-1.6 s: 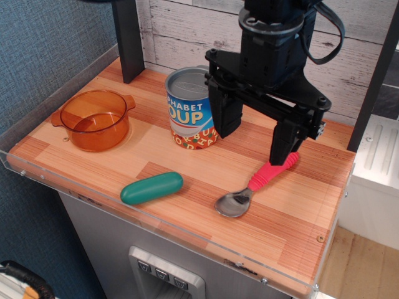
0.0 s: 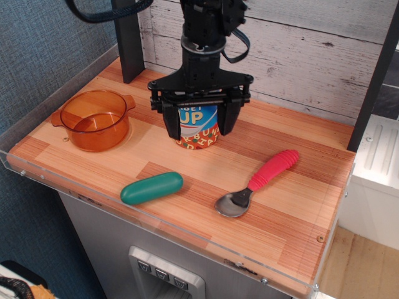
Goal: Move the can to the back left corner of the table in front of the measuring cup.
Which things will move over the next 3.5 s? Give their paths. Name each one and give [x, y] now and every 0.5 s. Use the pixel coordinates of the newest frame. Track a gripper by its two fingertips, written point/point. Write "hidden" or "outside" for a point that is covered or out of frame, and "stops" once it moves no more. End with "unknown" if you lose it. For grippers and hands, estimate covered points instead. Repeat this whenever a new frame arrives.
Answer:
alphabet soup can: [195, 109] [192, 105] [184, 96] [172, 83] [167, 76] stops
black robot gripper: [176, 138]/[224, 134] [180, 127]/[224, 121] [175, 112]/[215, 104] [165, 96]/[203, 87] [159, 87]/[198, 78] [172, 84]/[213, 76] [163, 85]/[210, 86] [118, 84]/[168, 94]

